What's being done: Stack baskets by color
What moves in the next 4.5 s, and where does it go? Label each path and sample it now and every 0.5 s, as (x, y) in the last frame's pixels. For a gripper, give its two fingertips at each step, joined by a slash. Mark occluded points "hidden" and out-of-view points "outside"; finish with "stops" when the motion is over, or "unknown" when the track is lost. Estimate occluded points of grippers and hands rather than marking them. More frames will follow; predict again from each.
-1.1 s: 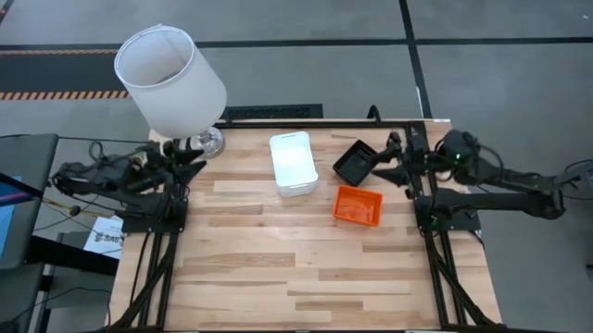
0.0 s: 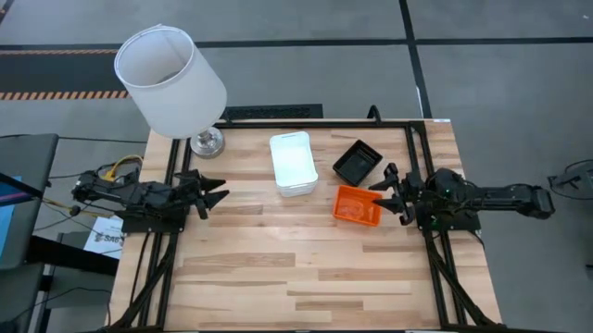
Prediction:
robot's left gripper: (226, 182)/(229, 191) (225, 182)/(228, 192) (229, 198)/(228, 212) stops
robot's right gripper: (373, 200)/(369, 187) (366, 207)/(363, 195) (366, 211)/(363, 199) stops

